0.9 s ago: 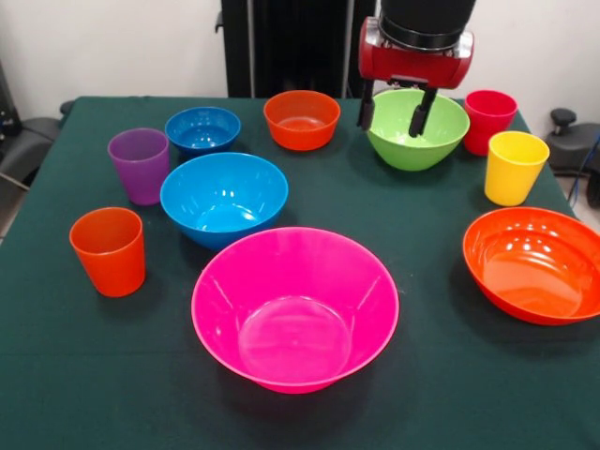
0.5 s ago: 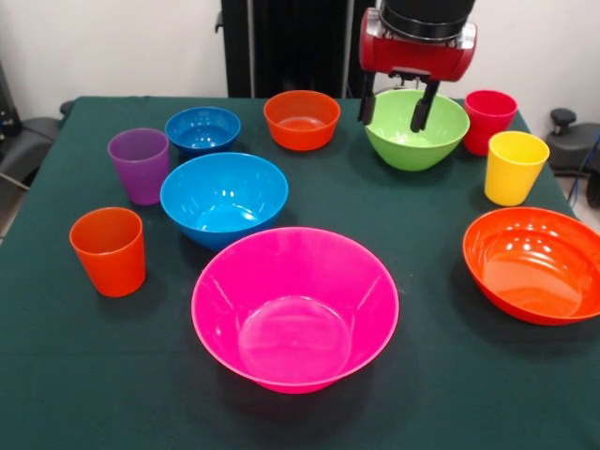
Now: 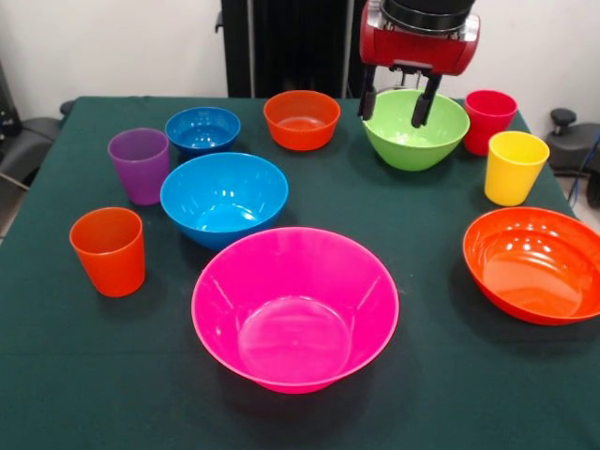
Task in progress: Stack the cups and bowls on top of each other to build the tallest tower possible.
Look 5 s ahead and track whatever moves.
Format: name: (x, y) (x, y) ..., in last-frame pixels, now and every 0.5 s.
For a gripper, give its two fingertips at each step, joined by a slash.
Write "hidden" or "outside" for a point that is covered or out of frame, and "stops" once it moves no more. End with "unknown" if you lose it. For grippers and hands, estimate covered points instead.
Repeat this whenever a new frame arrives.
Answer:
gripper: (416, 126)/(377, 121) (415, 128)/(375, 122) (409, 146)/(369, 140) (394, 167)/(356, 160) (389, 177)/(352, 170) (394, 189)/(356, 184) (391, 195)/(353, 191) (405, 198)/(366, 196) (423, 194)/(384, 196) (435, 178)/(398, 186) (455, 166)/(418, 177)

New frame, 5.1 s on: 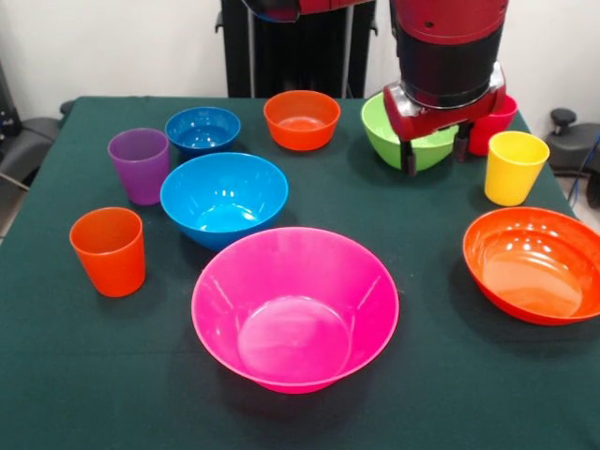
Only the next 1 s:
gripper: (461, 161)/(424, 172) (476, 160)/(439, 173) (471, 162)/(435, 176)

